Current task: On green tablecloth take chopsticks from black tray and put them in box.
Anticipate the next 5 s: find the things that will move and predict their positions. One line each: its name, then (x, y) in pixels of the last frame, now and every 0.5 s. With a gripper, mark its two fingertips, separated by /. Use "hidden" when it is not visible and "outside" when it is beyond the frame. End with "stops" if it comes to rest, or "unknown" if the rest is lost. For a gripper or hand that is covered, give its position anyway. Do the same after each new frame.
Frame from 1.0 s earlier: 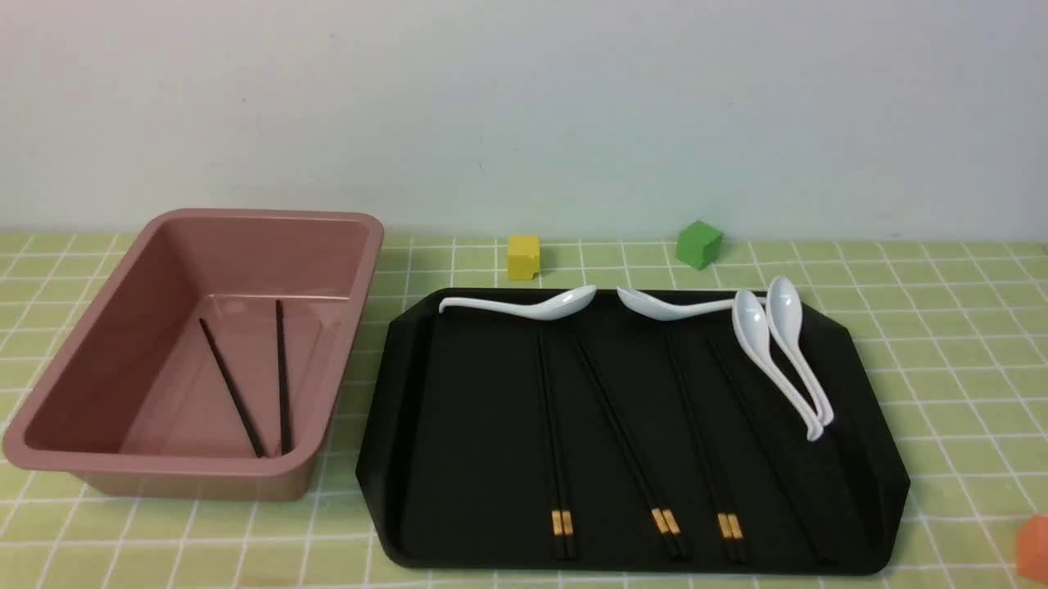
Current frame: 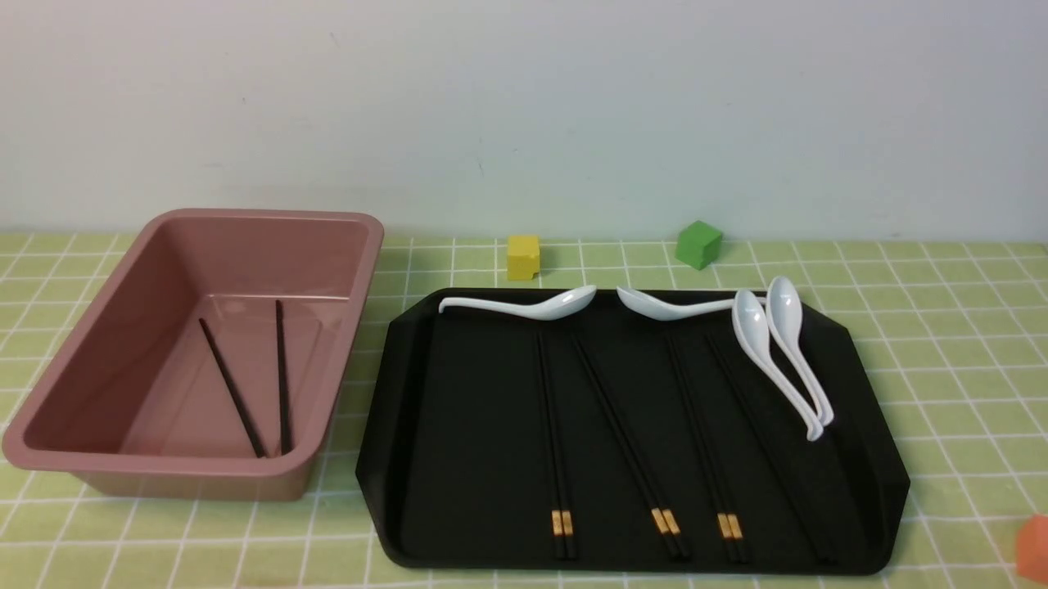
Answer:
black chopstick with gold band: (550, 447) (550, 447) (550, 447) (550, 447) (550, 447) (550, 447) (549, 421) (490, 308) (233, 254) (285, 370) (218, 389)
black chopstick with gold band: (557, 447) (557, 447) (557, 447) (557, 447) (557, 447) (557, 447) (556, 421) (500, 308) (242, 254) (296, 370) (298, 375)
robot's left gripper: outside outside (18, 502)/(14, 498) (186, 565)/(186, 565) (477, 477)/(485, 476) (526, 481)/(571, 476) (549, 489)/(565, 487) (463, 287)/(481, 282) (234, 292)/(252, 287) (279, 386)/(304, 380) (239, 239)/(258, 234)

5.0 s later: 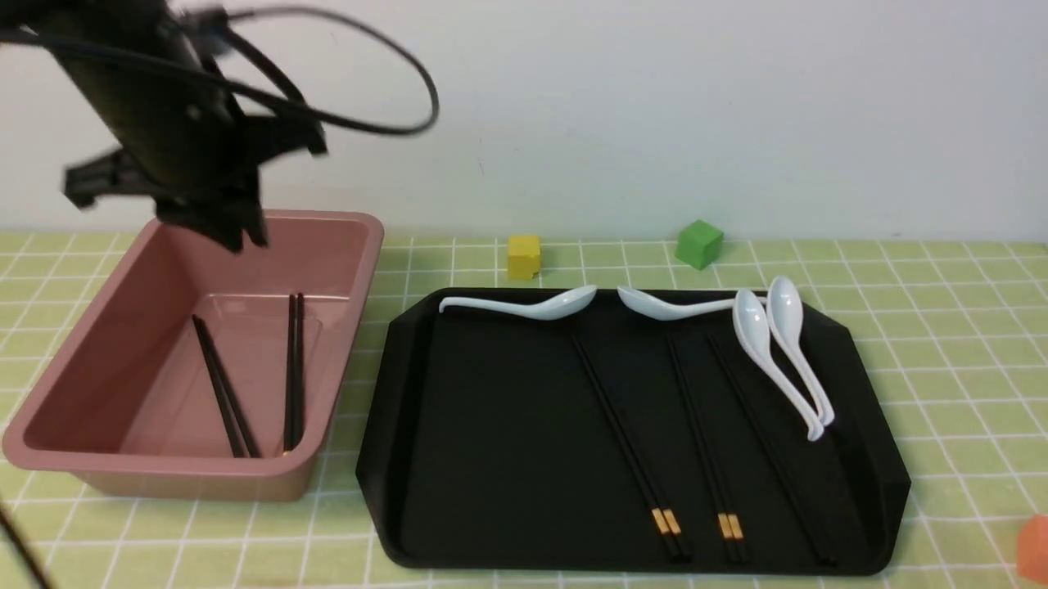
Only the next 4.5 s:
robot's left gripper: (239, 239)/(258, 234) (95, 327)/(95, 327) (52, 554)/(52, 554) (37, 546)/(37, 546) outside outside outside stops

